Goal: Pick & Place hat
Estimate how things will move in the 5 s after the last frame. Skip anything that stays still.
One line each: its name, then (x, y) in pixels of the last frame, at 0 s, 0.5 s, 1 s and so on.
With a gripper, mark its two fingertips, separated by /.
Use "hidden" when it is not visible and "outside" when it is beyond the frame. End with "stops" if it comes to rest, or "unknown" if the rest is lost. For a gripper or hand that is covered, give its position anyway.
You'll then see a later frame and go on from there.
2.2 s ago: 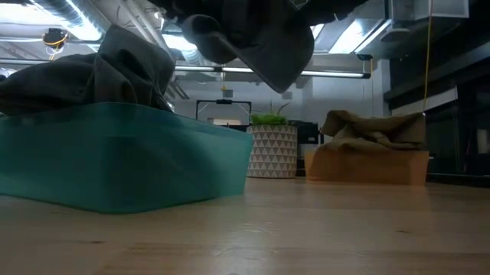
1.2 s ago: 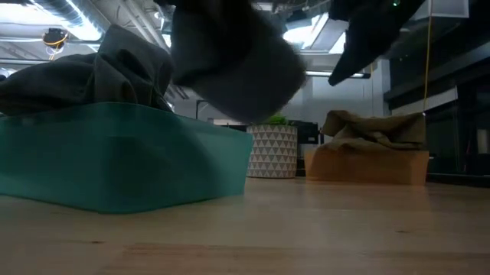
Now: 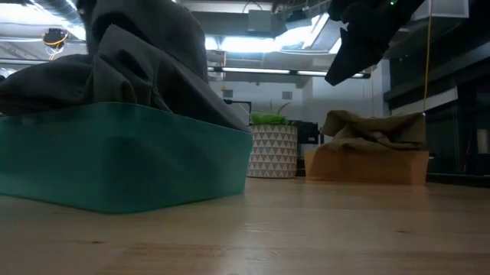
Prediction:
dark gray cap: (157, 58) (126, 50) (103, 46) (99, 47) (100, 47) (98, 50) (79, 43) (86, 45) (87, 47) (87, 48) (89, 50)
teal plastic bin: (115, 157) (103, 157) (93, 157) stops
folded gray garment: (100, 112) (90, 109) (83, 107) stops
robot's left gripper: (148, 22)/(148, 21) (105, 20)/(105, 19) outside outside (142, 8)/(142, 8) (143, 60)/(143, 60) (104, 20)/(103, 19) (120, 44)/(115, 40) (126, 44)/(126, 44) (128, 44)/(128, 43) (115, 43)/(115, 42)
robot's right gripper: (327, 82)/(331, 85) (327, 82)/(331, 85) (327, 82)/(331, 85) (327, 82)/(331, 85) (327, 82)/(331, 85) (327, 82)/(331, 85) (320, 77)/(324, 81) (250, 17)/(253, 38) outside/(196, 16) outside/(161, 22) (155, 46)/(157, 51)

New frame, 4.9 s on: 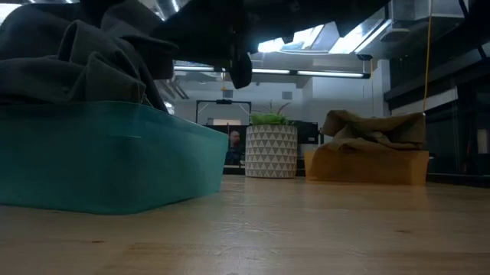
dark gray cap: (88, 50) (94, 50) (100, 50) (102, 50) (104, 50) (106, 50) (125, 45) (132, 44) (140, 48) (141, 54) (140, 71)
teal plastic bin: (93, 157) (91, 157) (89, 157) (88, 157) (88, 157) (87, 157) (96, 158) (104, 158) (111, 159) stops
folded gray garment: (80, 109) (89, 116) (98, 124) (101, 124) (104, 124) (107, 124) (120, 126) (129, 129) (136, 132) stops
robot's left gripper: (123, 43)/(122, 43) (122, 44)/(122, 44) (127, 42)/(127, 42) (139, 38)/(139, 38) (139, 38)/(139, 38) (137, 38)/(137, 38) (153, 25)/(153, 26) (153, 11)/(153, 12) (154, 19)/(153, 19) (153, 32)/(153, 32) (147, 66)/(147, 66)
robot's right gripper: (150, 36)/(158, 51) (184, 59)/(185, 59) (189, 59)/(194, 65) (205, 92)/(215, 92) (176, 109)/(190, 107) (183, 106)/(184, 105) (189, 99)/(189, 98) (196, 92)/(196, 92) (205, 97)/(206, 96) (206, 108)/(206, 108) (209, 118)/(210, 117)

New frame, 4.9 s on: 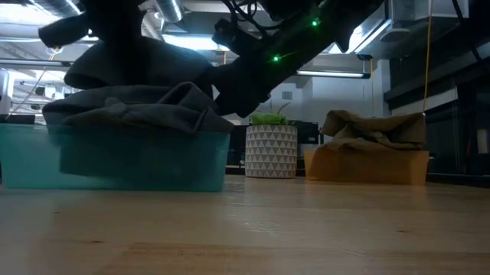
dark gray cap: (139, 70) (142, 75) (139, 75) (135, 74) (133, 74) (132, 73) (132, 73) (132, 73) (132, 73) (133, 76) (133, 80)
robot's left gripper: (144, 65)/(144, 65) (144, 74)/(144, 74) (132, 97)/(128, 98) (139, 91)/(118, 92) (154, 53)/(130, 32) outside outside outside (143, 13)/outside (129, 38)/(107, 20) (123, 65)/(100, 58)
robot's right gripper: (209, 117)/(210, 117) (210, 125)/(213, 124) (212, 133)/(214, 132) (237, 113)/(238, 114) (282, 103)/(279, 104) (350, 95)/(345, 97) (394, 69)/(387, 73) (408, 87)/(401, 89) (397, 114)/(393, 115) (387, 118)/(384, 119) (387, 118)/(383, 119)

